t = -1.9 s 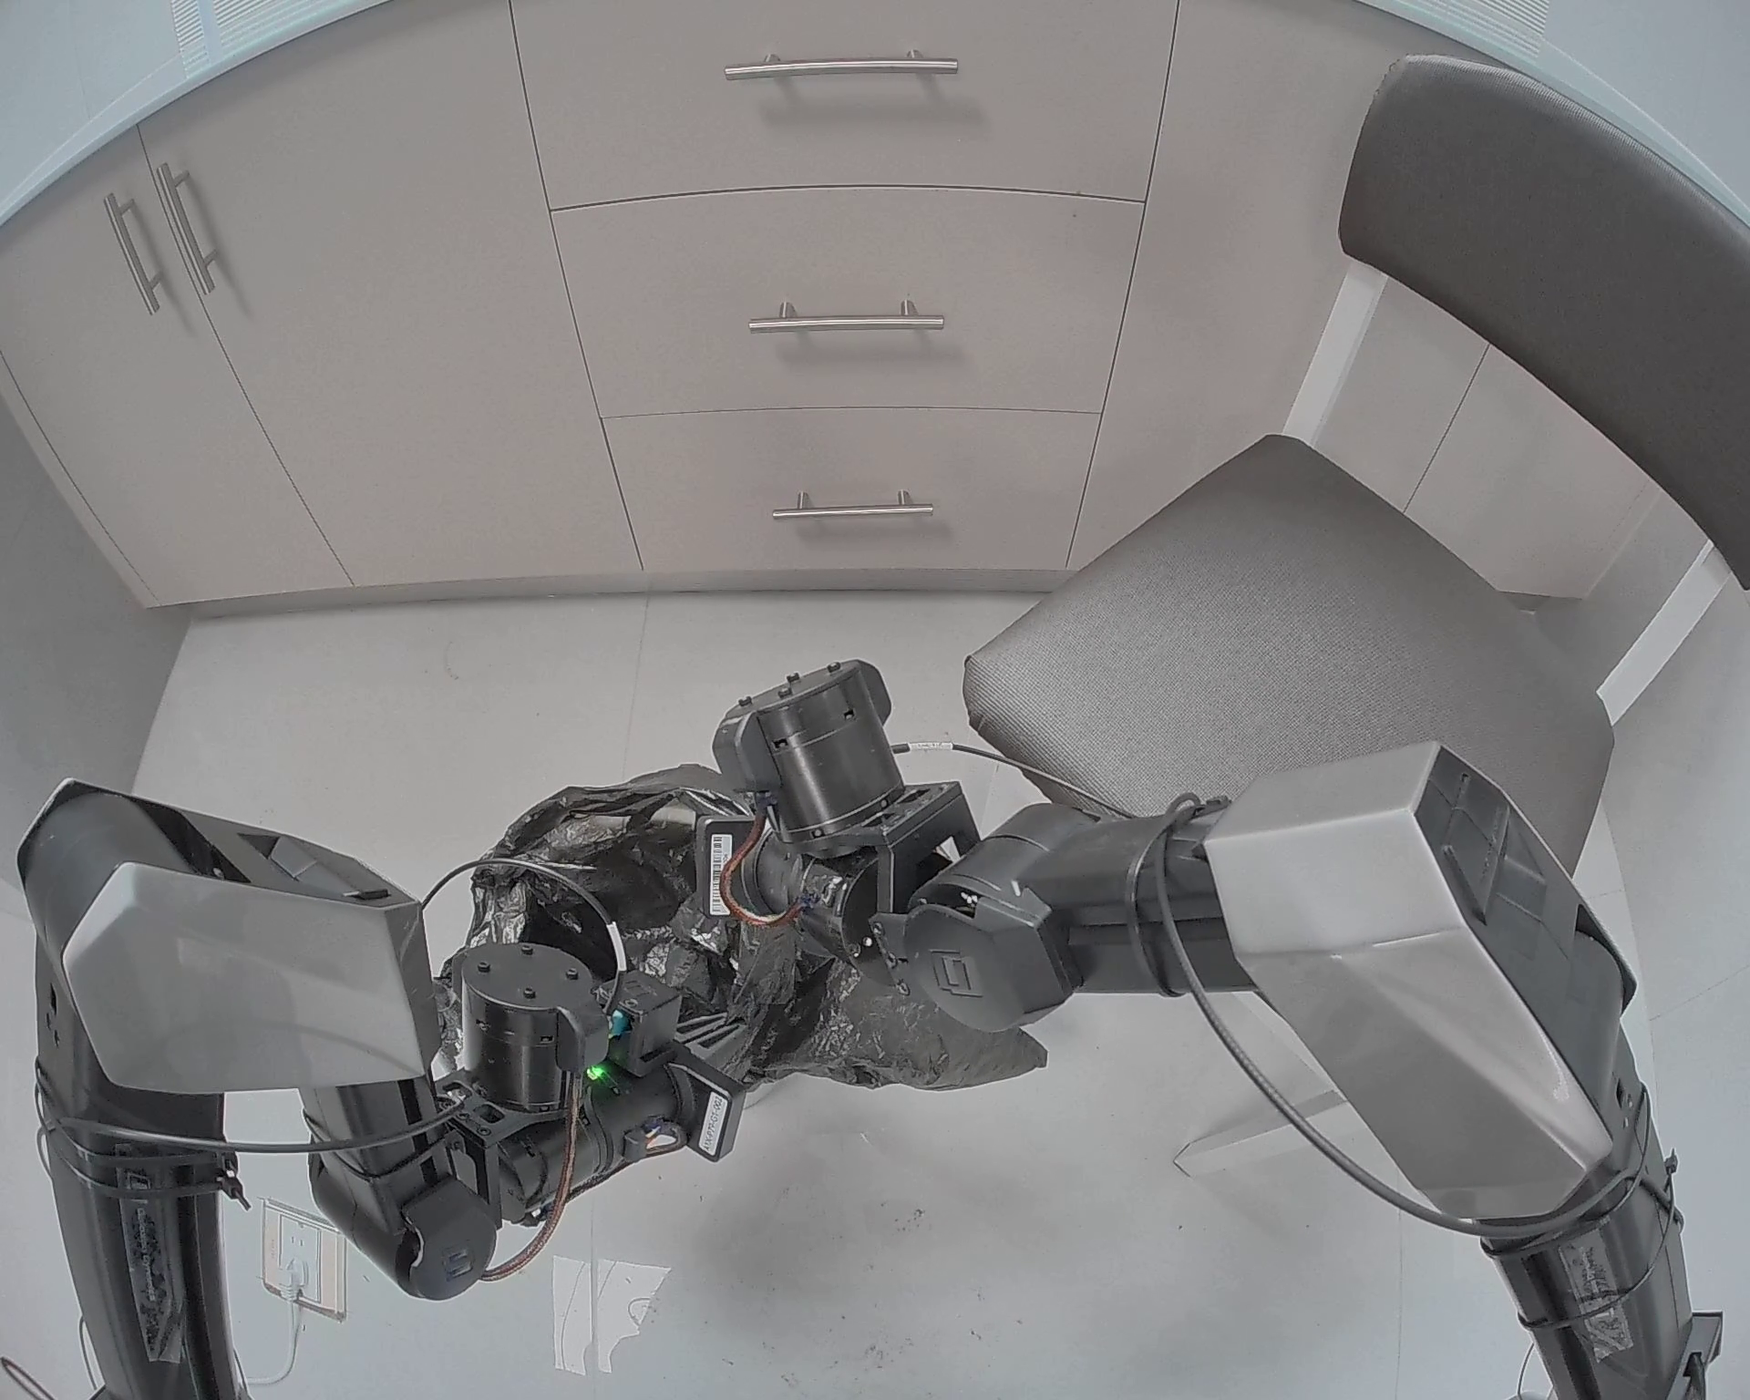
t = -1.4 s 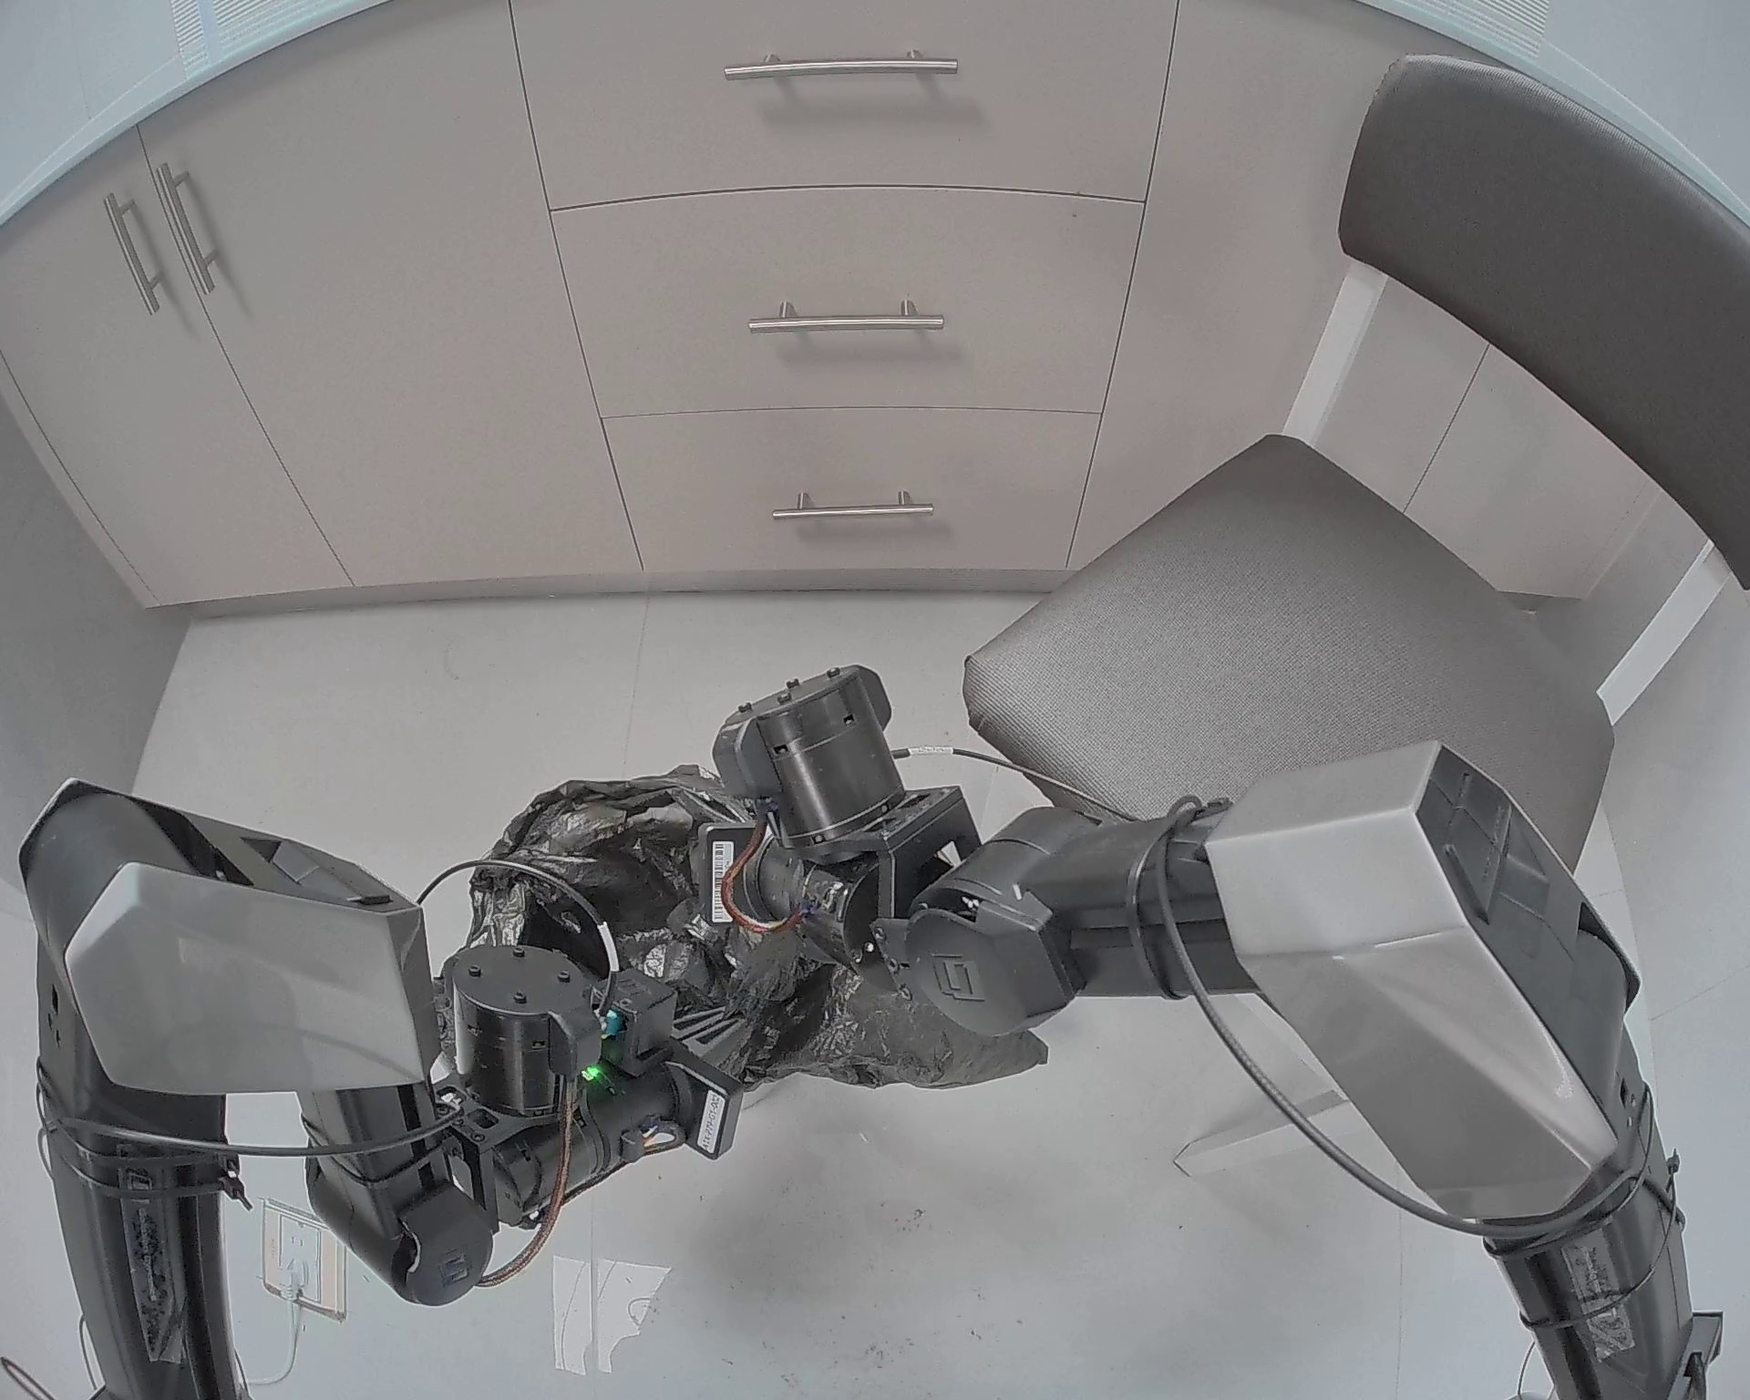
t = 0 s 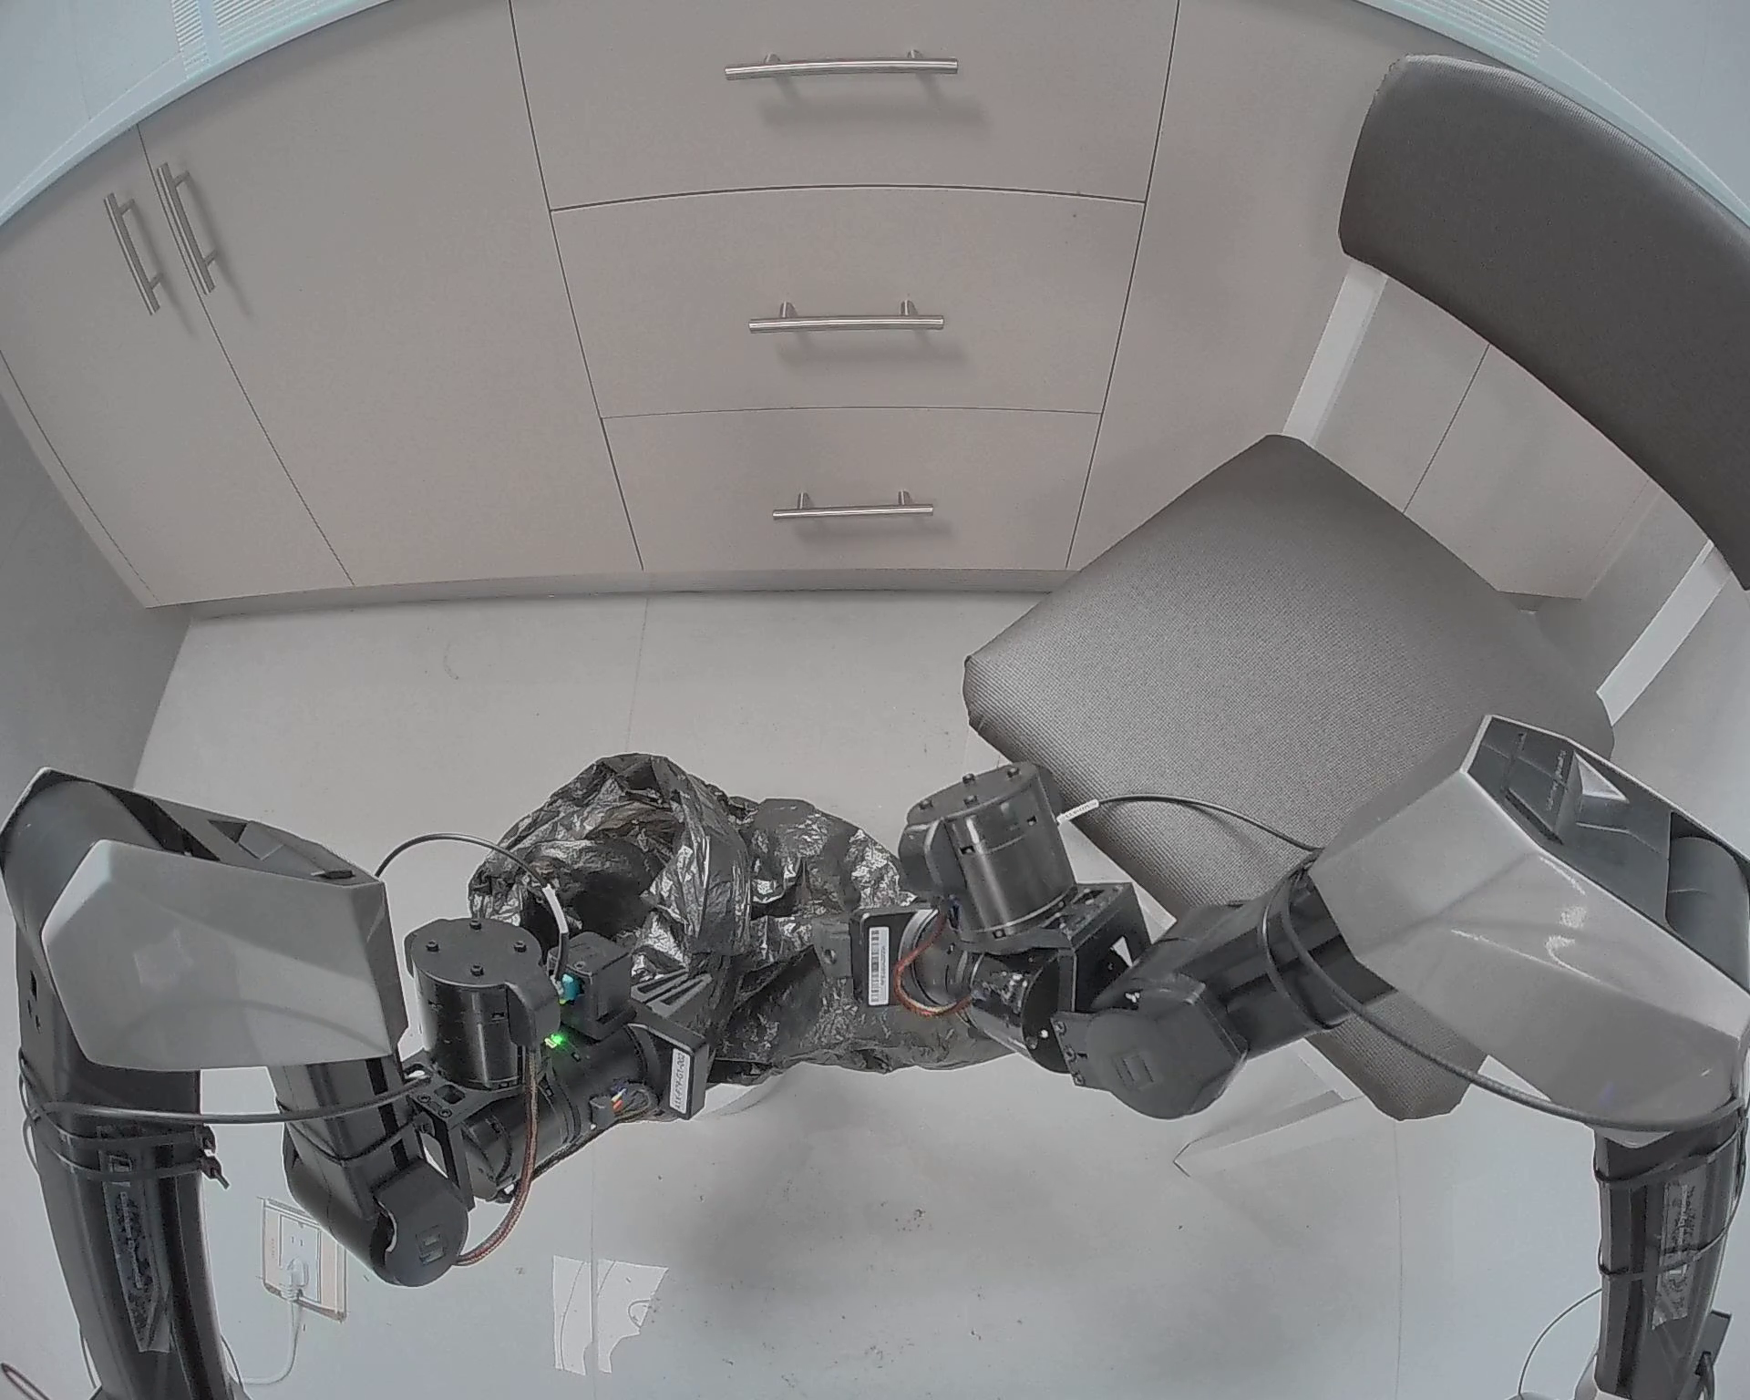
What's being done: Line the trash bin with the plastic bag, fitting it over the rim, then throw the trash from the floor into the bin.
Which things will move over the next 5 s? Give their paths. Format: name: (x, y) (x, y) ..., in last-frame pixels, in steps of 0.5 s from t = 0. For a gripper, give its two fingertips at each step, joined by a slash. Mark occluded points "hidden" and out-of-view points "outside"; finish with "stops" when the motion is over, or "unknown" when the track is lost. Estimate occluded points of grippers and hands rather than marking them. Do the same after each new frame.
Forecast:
black plastic bag: (719, 924) (714, 923) (709, 922) (705, 921) (700, 921) (684, 919) (676, 920) (668, 921) (662, 921) (668, 921) (682, 922)
robot's left gripper: (701, 978)/(706, 981) (697, 964)/(702, 966) (697, 959)/(704, 962) (699, 957)/(704, 960) (698, 957)/(704, 960) (667, 930)/(673, 933) (575, 906)/(580, 908) (543, 899)/(548, 901) stops
robot's right gripper: (821, 918)/(964, 905) (821, 986)/(953, 949) (831, 953)/(960, 921) (860, 959)/(927, 941) (867, 957)/(872, 955) (782, 911)/(787, 909) (703, 913)/(709, 912) (712, 998)/(717, 997) (623, 988)/(756, 945) (629, 930)/(784, 885) (736, 909)/(889, 873)

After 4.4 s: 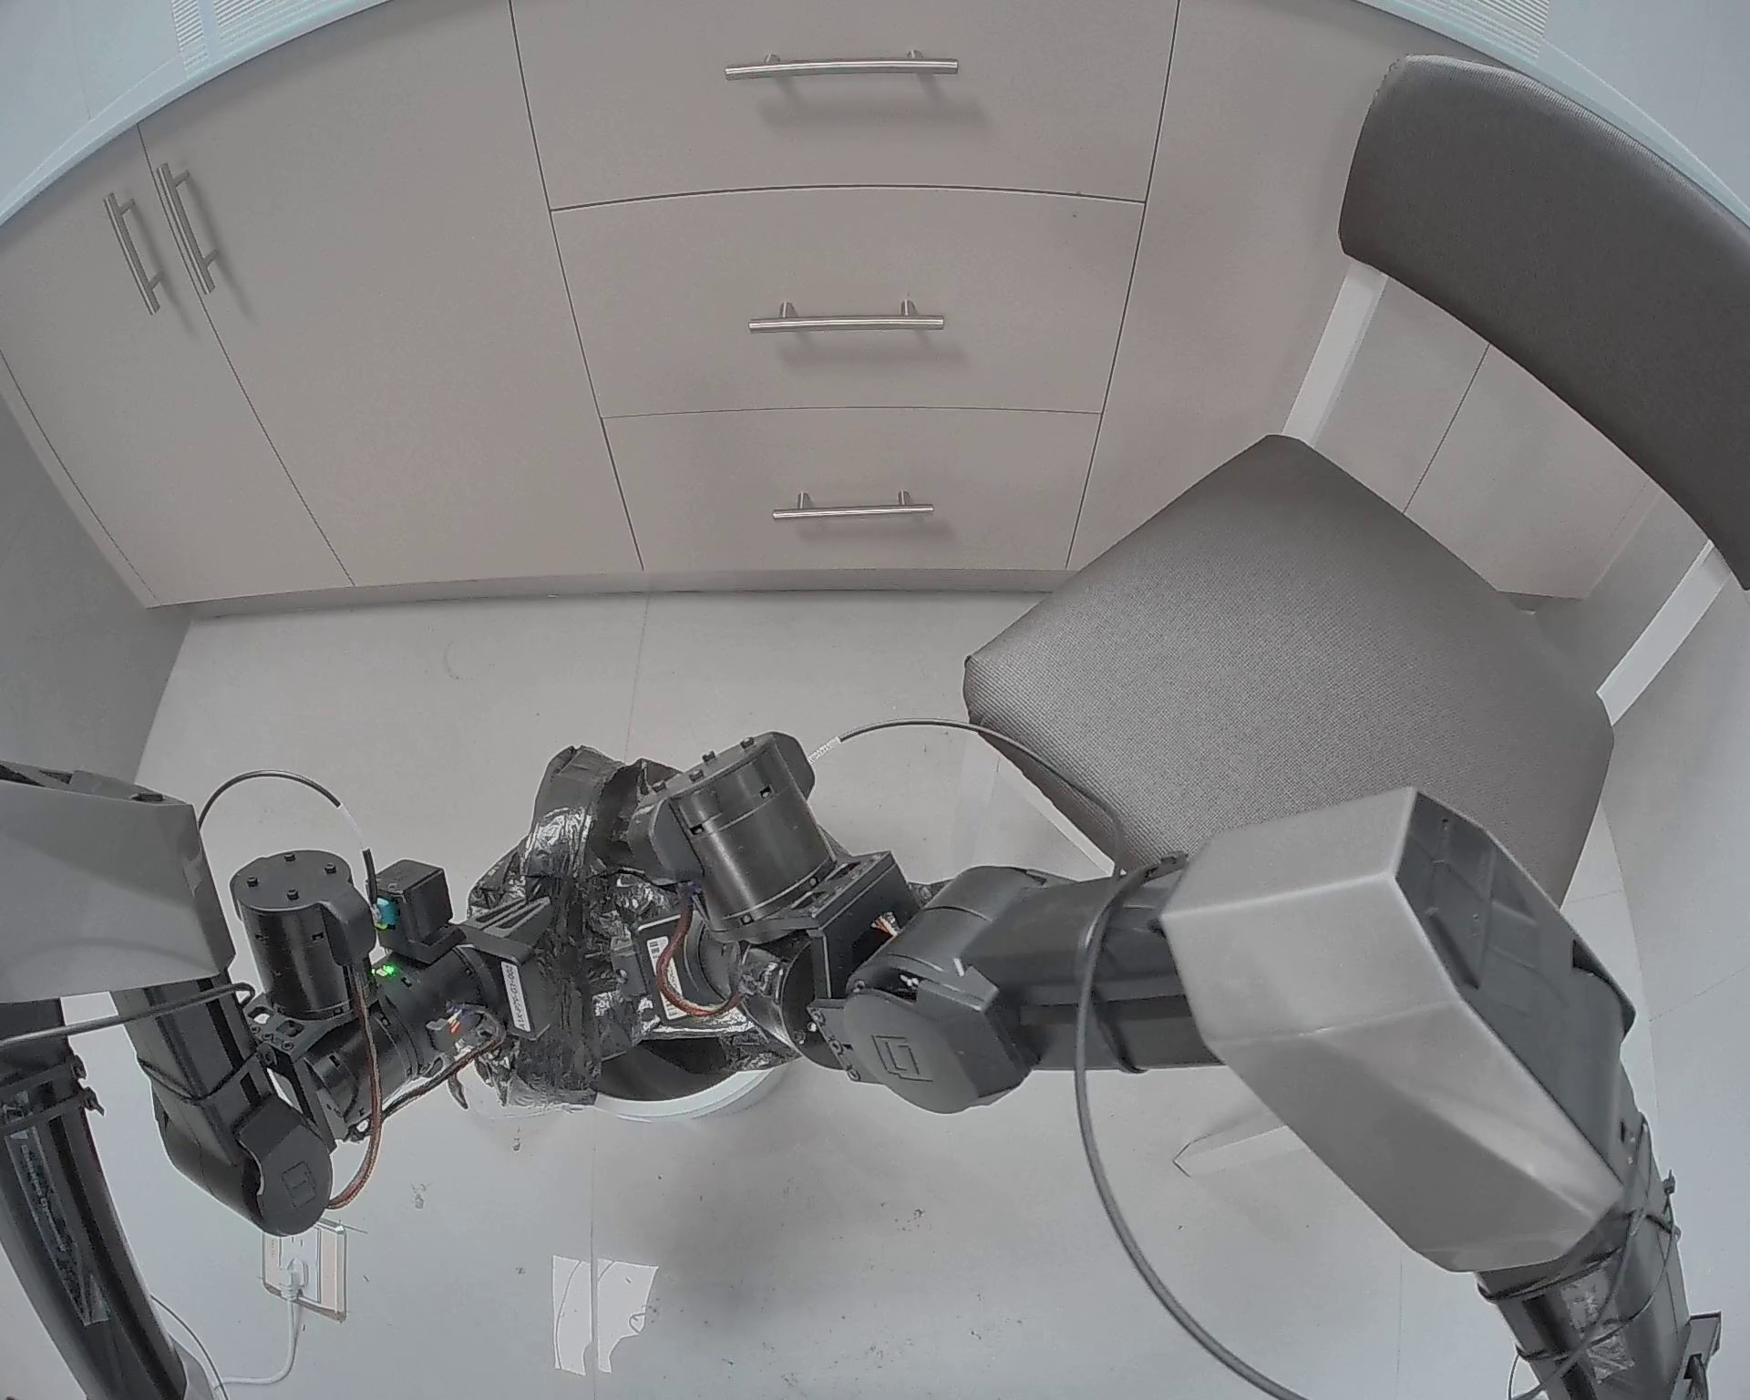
black plastic bag: (664, 921) (681, 921) (684, 923) (689, 925) (703, 930) (697, 928) (692, 927) (686, 927) (678, 925) stops
robot's right gripper: (621, 933)/(772, 890) (720, 901)/(875, 866) (811, 936)/(956, 880) (870, 965)/(997, 879) (898, 1012)/(1024, 916) (858, 1030)/(979, 938) (828, 1026)/(942, 935) (844, 1006)/(914, 951) (856, 959)/(861, 955) (770, 921)/(776, 917) (719, 916)/(724, 912)

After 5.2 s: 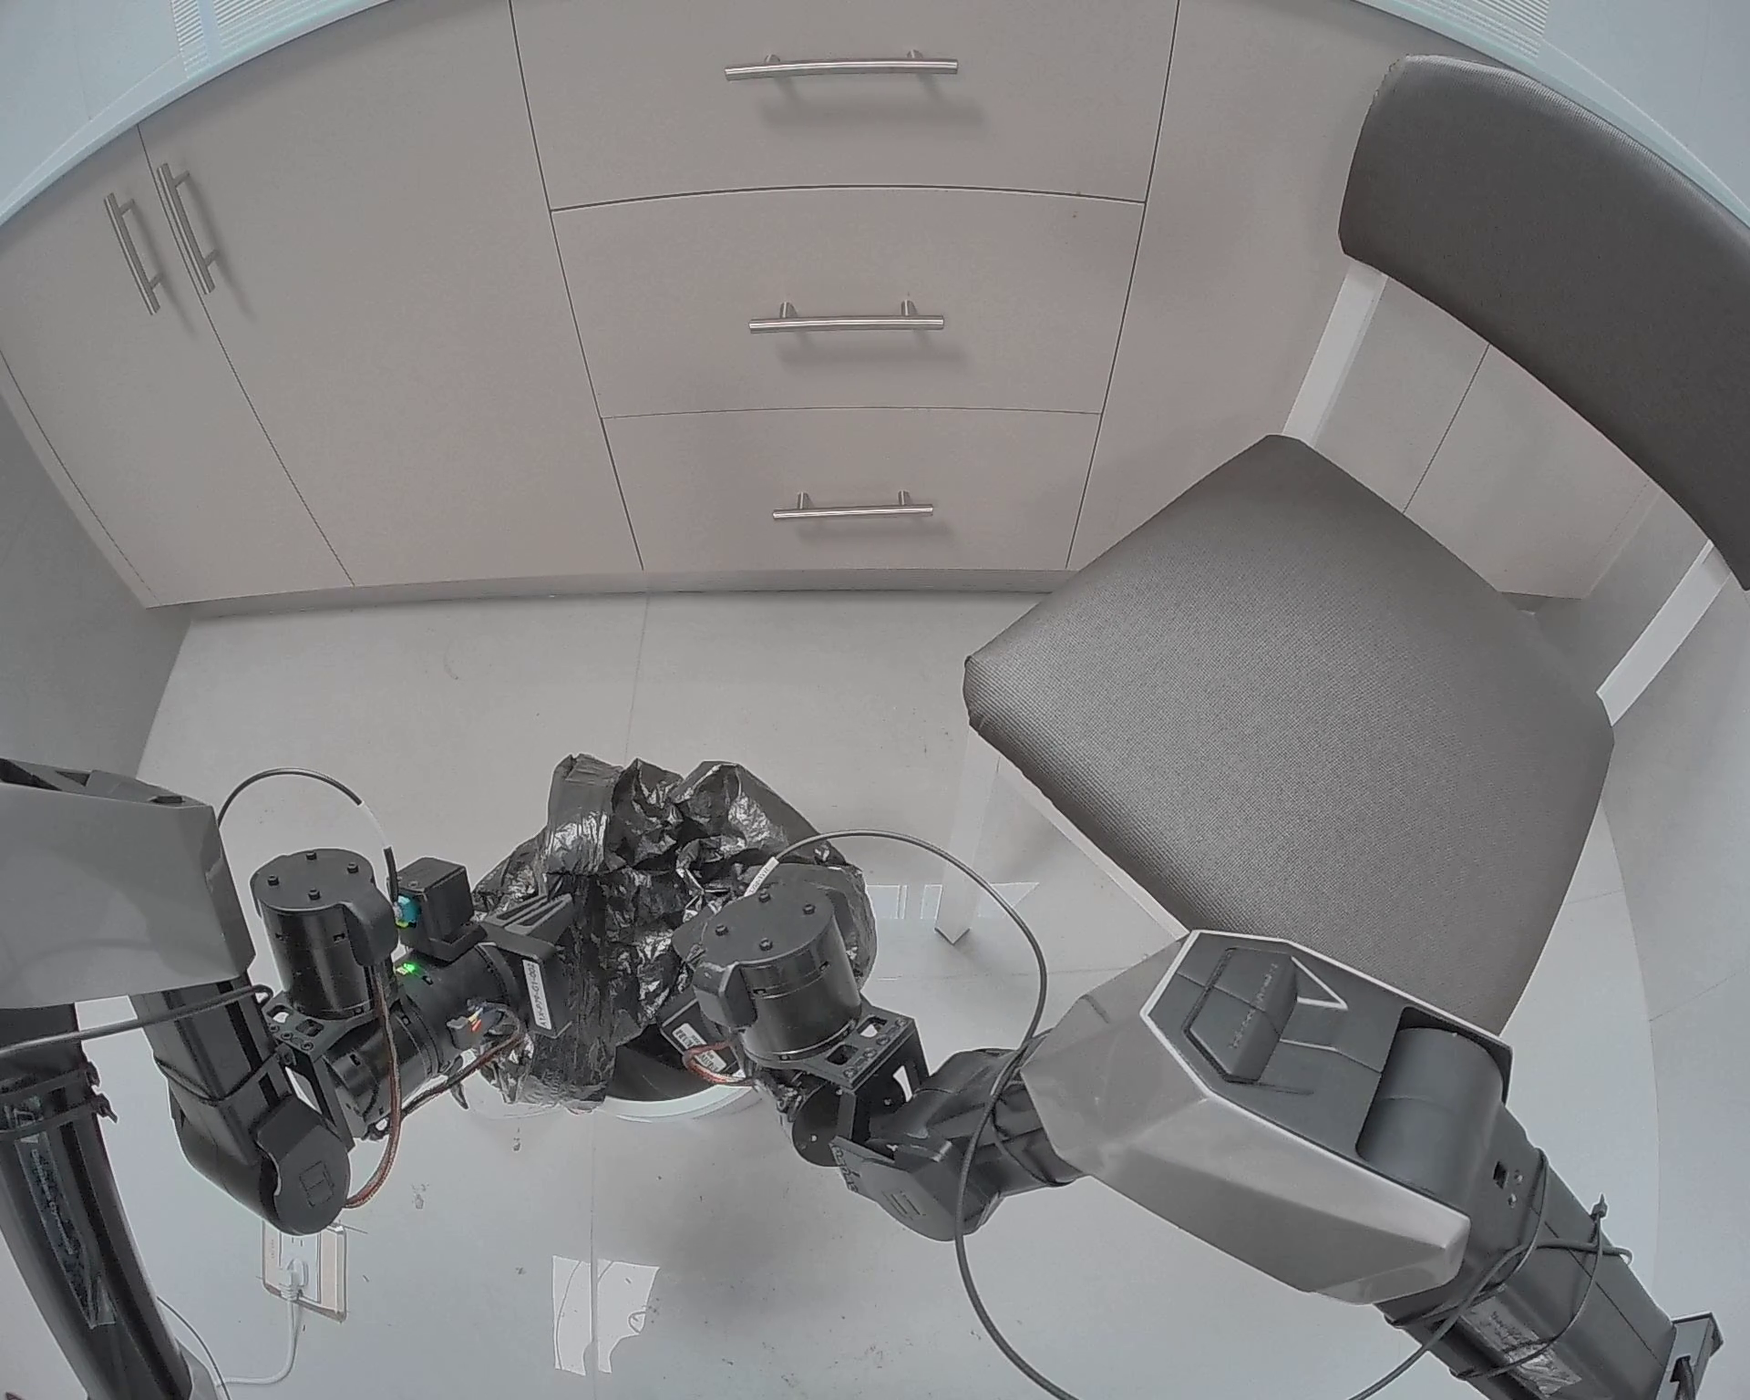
robot's right gripper: (705, 923)/(710, 919) (666, 947)/(671, 944) (659, 964)/(664, 960) (644, 1001)/(679, 976) (595, 1036)/(700, 959) (585, 1040)/(692, 961) (592, 1077)/(700, 993) (581, 1034)/(704, 946) (588, 1027)/(716, 937) (620, 1089)/(743, 997) (678, 948)/(824, 877)

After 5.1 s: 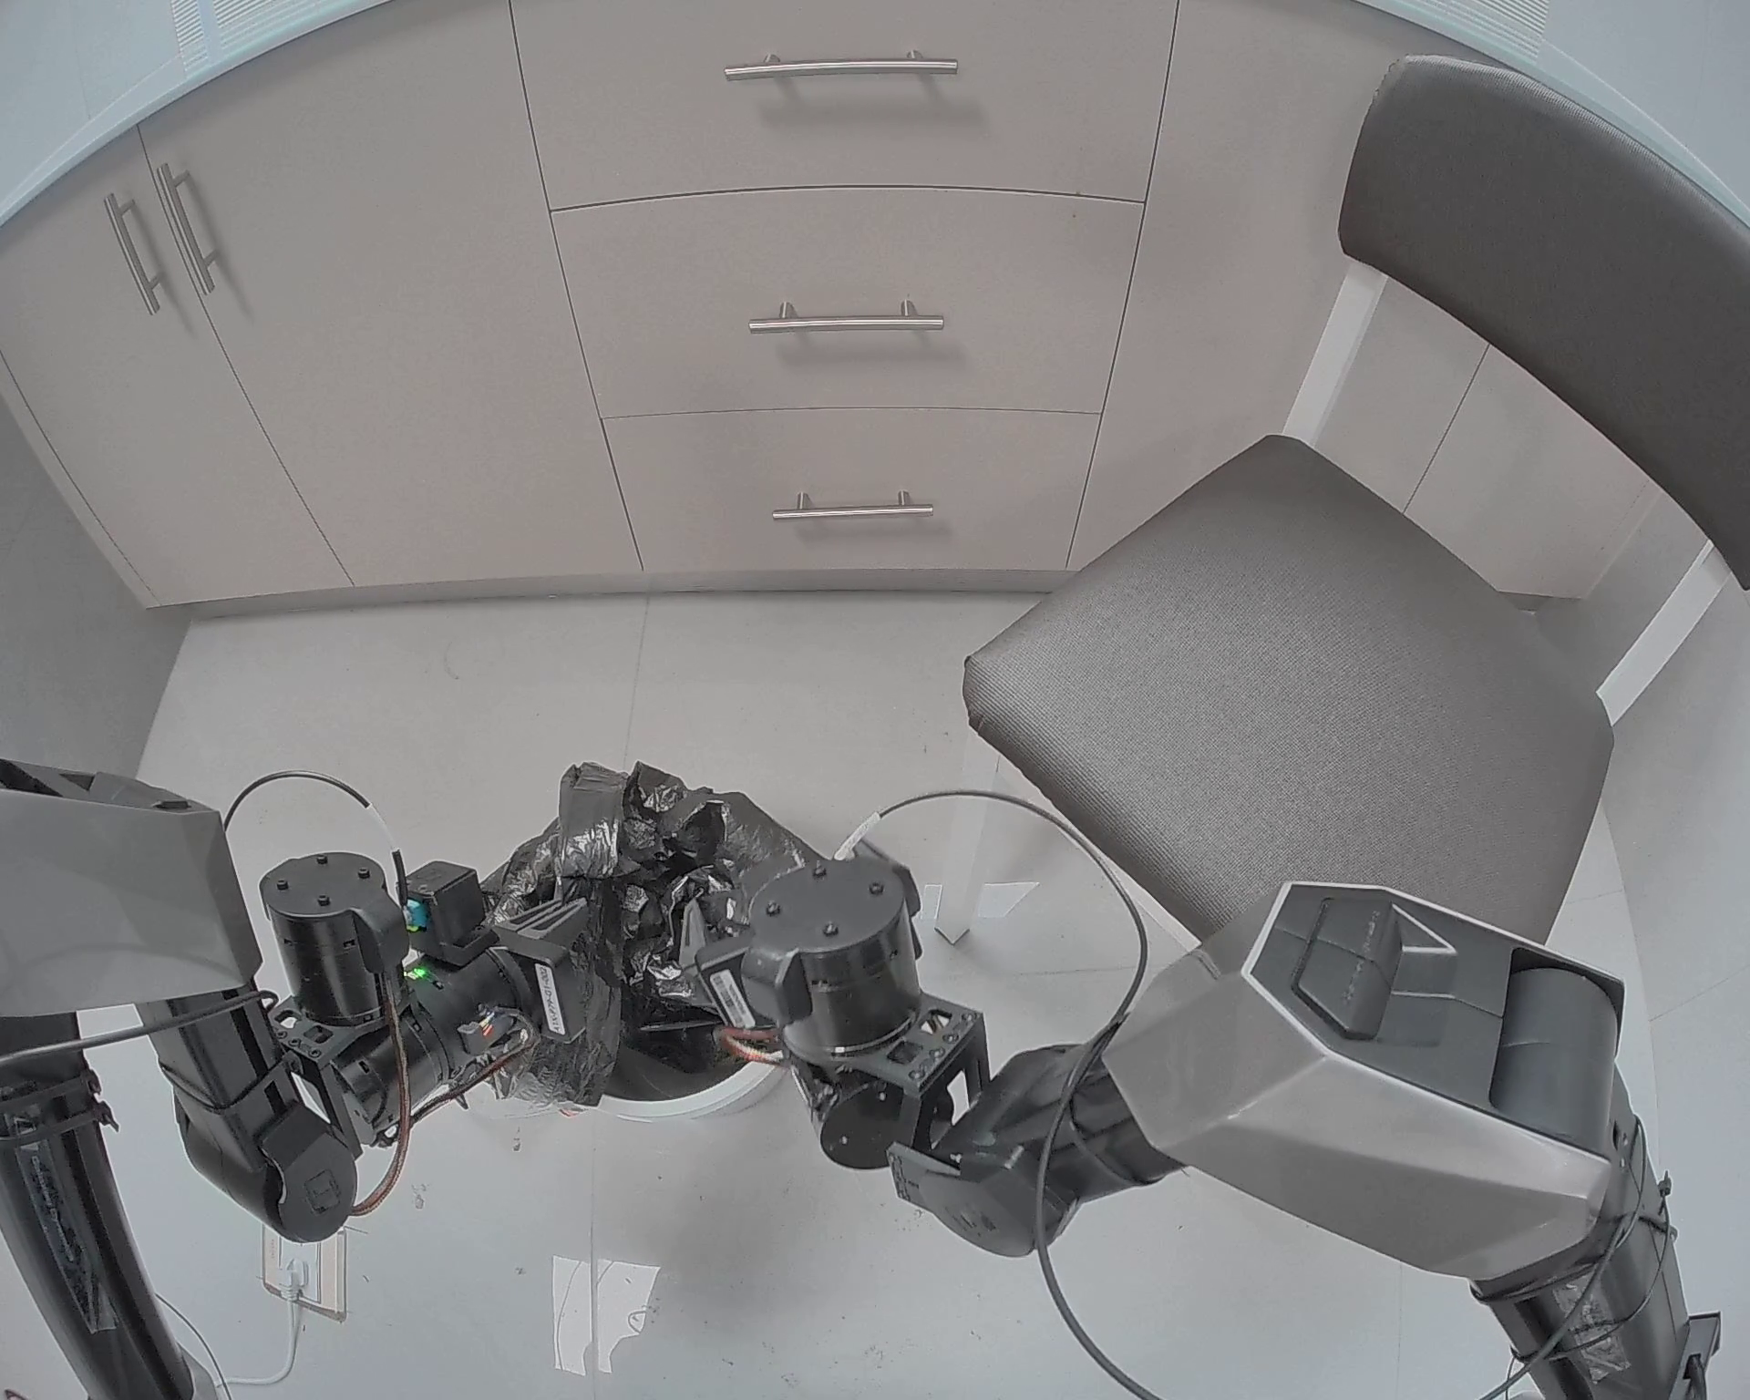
robot's right gripper: (695, 897)/(845, 835) (734, 812)/(886, 775) (796, 835)/(942, 805) (850, 870)/(994, 844) (872, 914)/(1017, 884) (835, 929)/(977, 893) (759, 925)/(895, 878) (701, 920)/(828, 870) (726, 946)/(849, 901) (730, 961)/(851, 916) (728, 982)/(852, 934)

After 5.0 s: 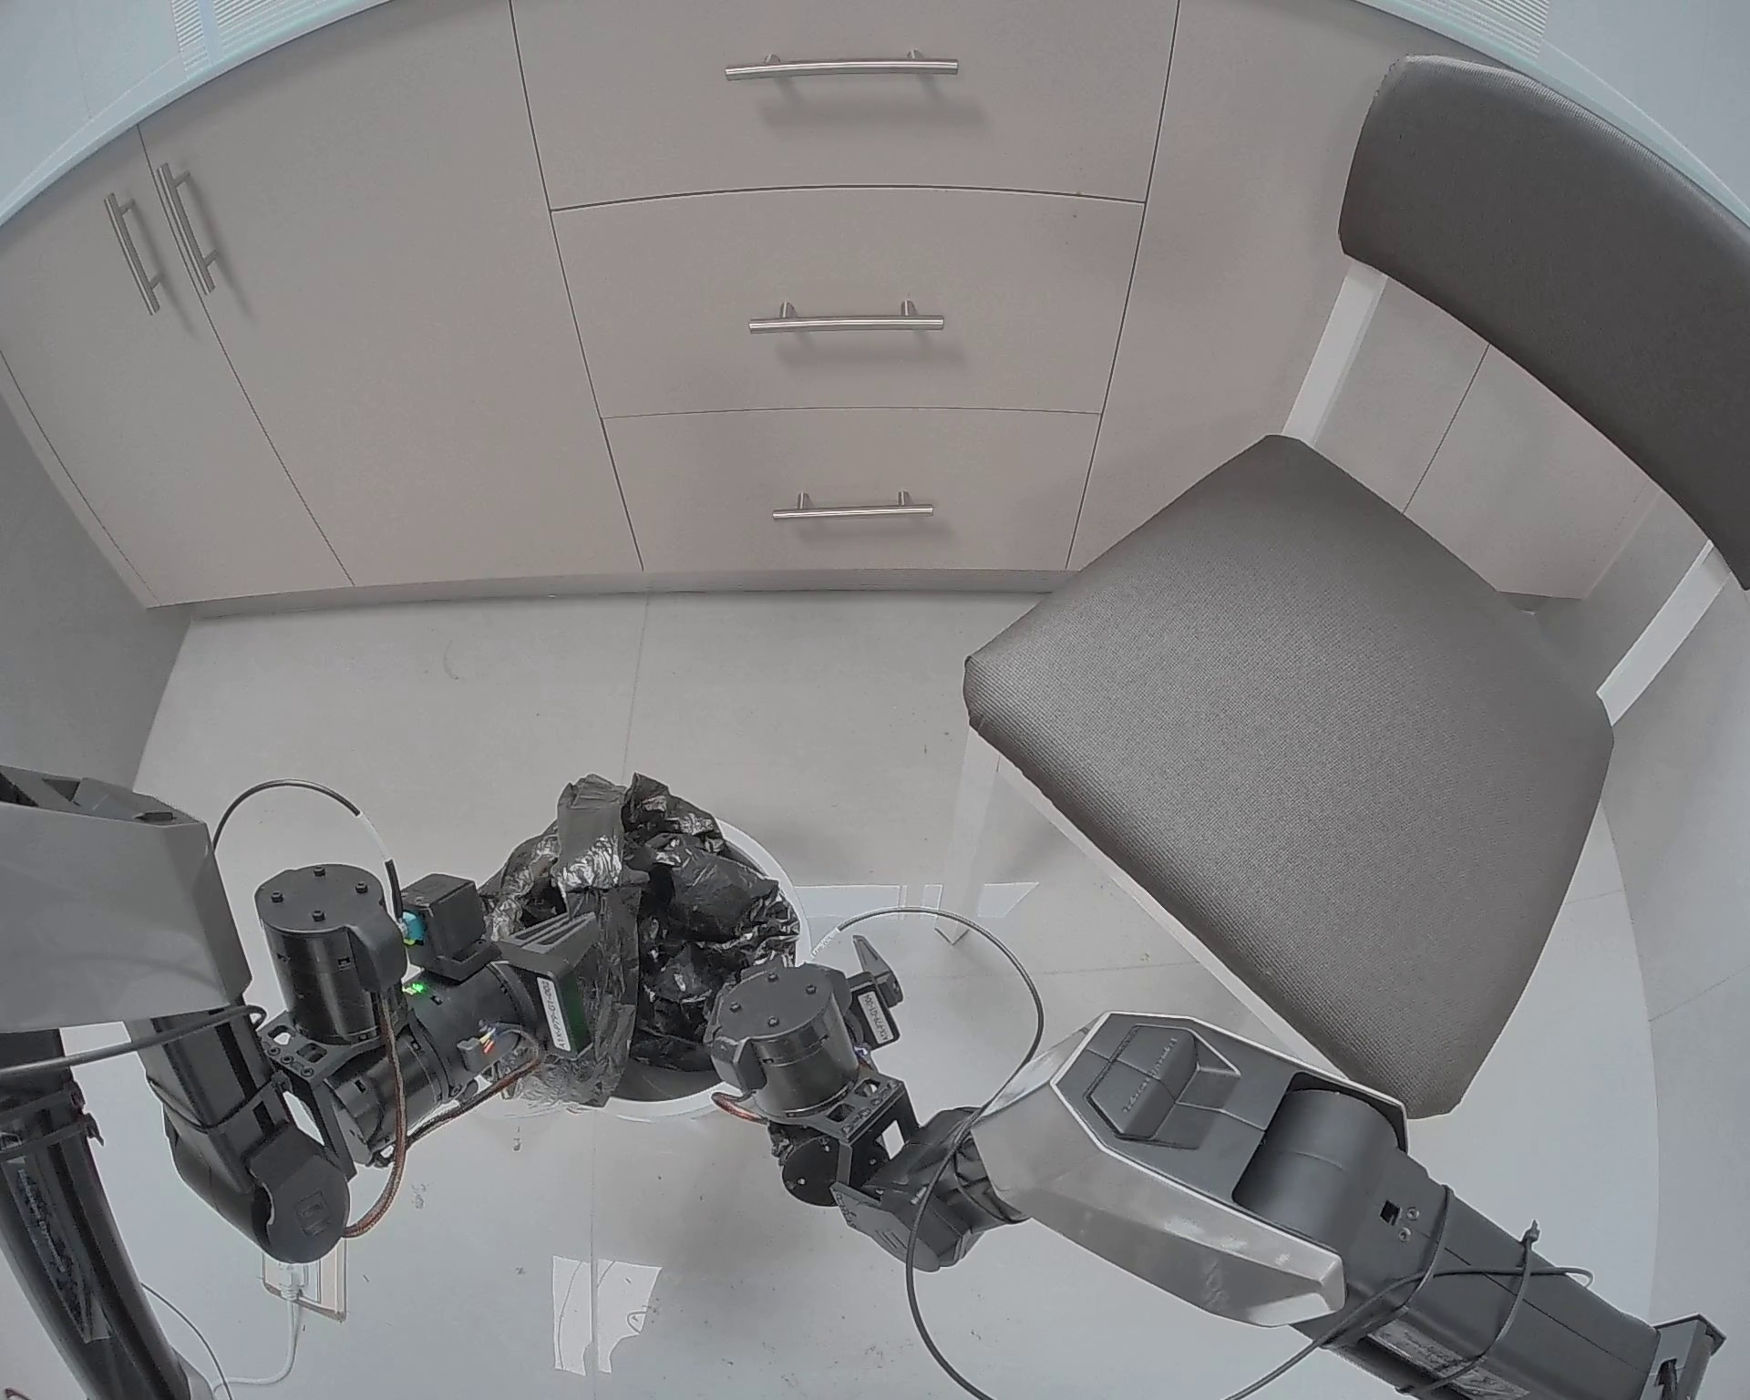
robot's left gripper: (588, 922)/(593, 923) (593, 926)/(598, 927) (632, 940)/(638, 941) (652, 967)/(658, 969) (670, 939)/(676, 940) (686, 906)/(692, 907) stops
robot's right gripper: (728, 982)/(852, 934) (709, 980)/(842, 927) (681, 1065)/(833, 993) (756, 957)/(918, 901) (668, 1014)/(826, 953) (617, 1020)/(774, 962) (599, 1035)/(750, 981) (612, 1018)/(763, 967) (583, 991)/(735, 945) (630, 956)/(779, 917) (644, 947)/(792, 910)

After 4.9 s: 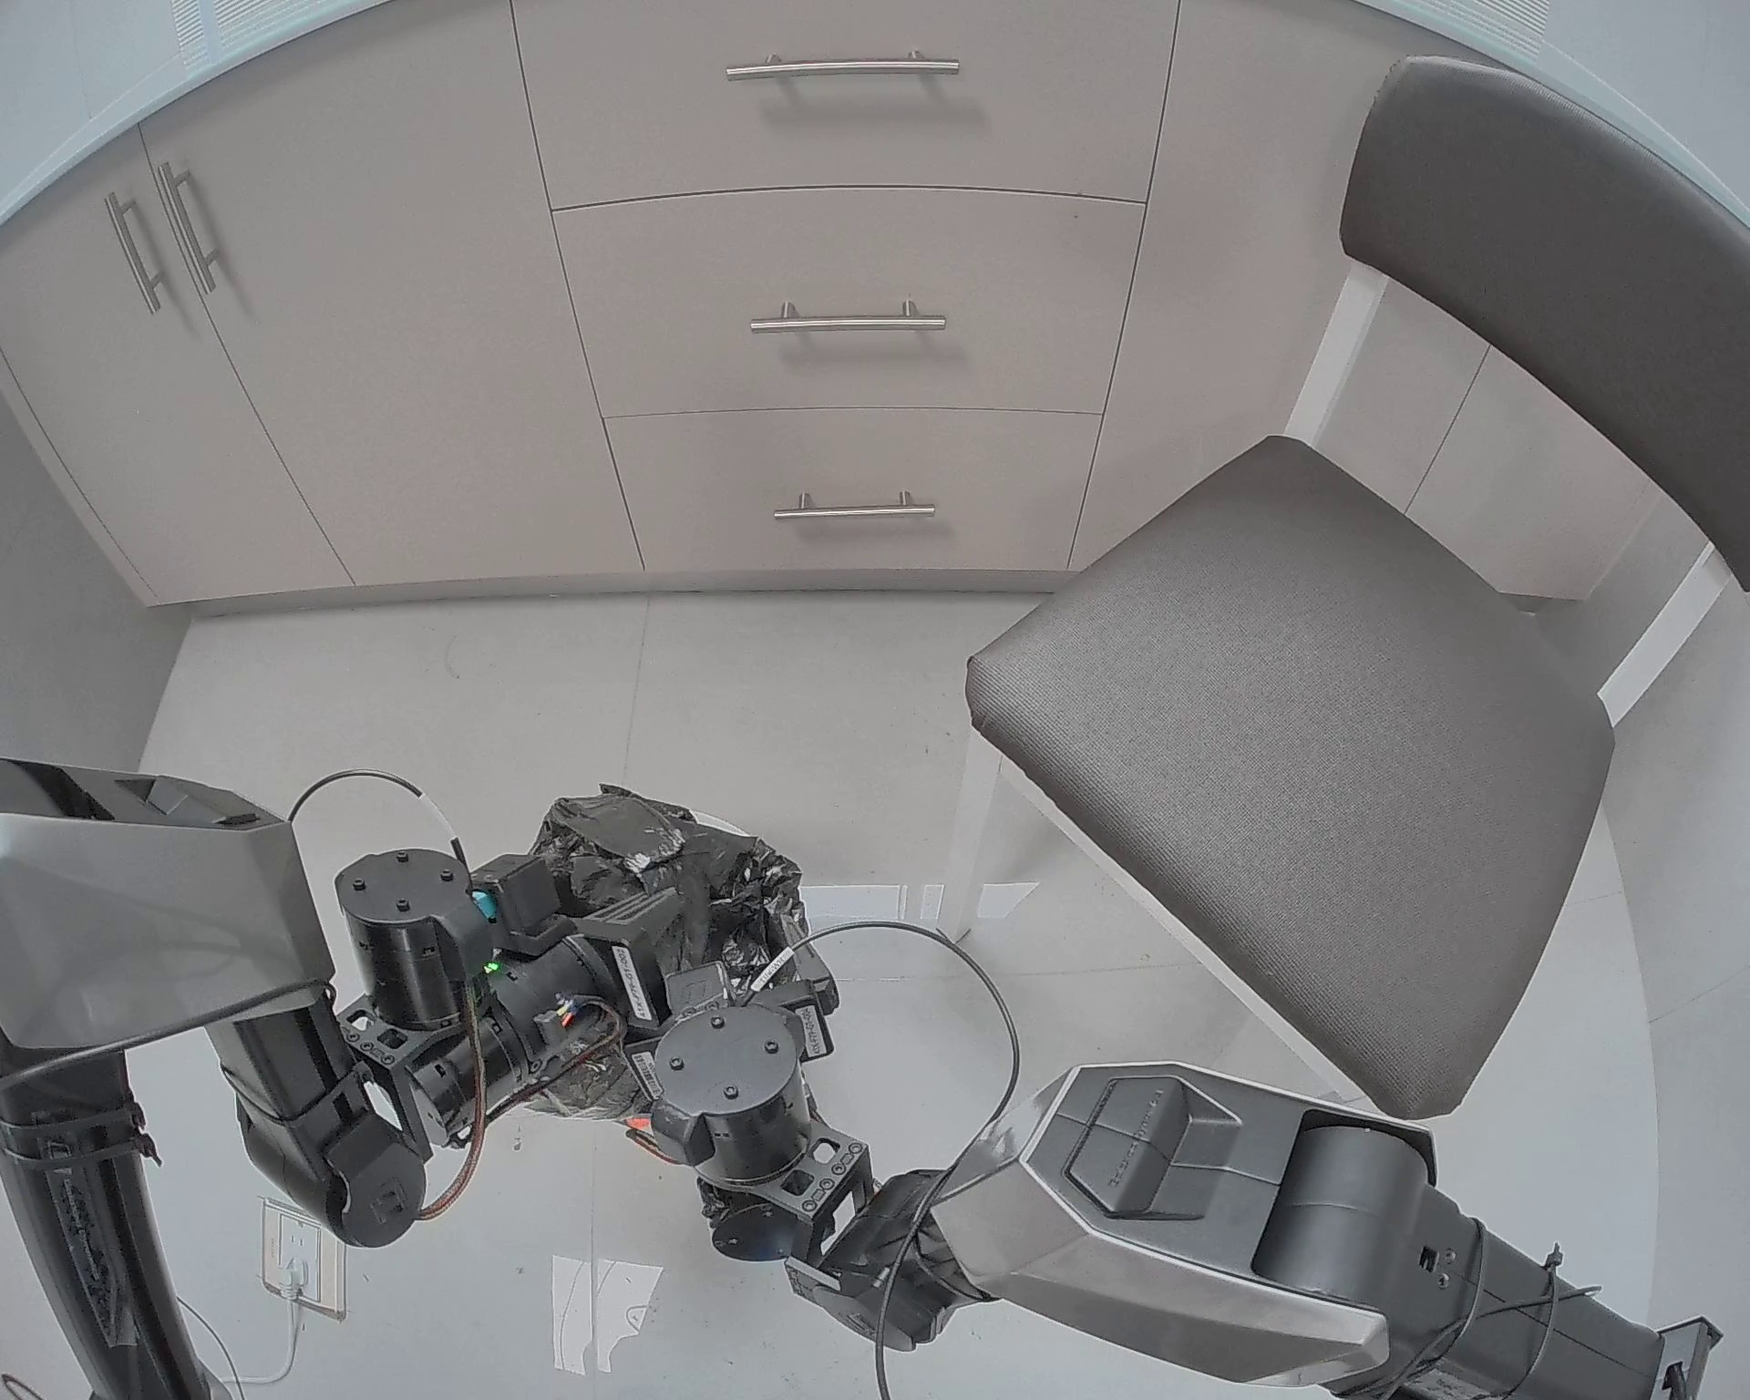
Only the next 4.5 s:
robot's left gripper: (671, 900)/(676, 900) (665, 897)/(670, 898) (650, 887)/(656, 887) (636, 881)/(642, 881) (623, 874)/(628, 874) (620, 884)/(625, 884) (598, 888)/(643, 888) (546, 871)/(664, 872) (507, 892)/(629, 955) (447, 861)/(559, 934)
robot's right gripper: (637, 952)/(785, 914) (659, 938)/(807, 903) (717, 910)/(863, 884) (771, 873)/(915, 851) (786, 833)/(928, 814) stops

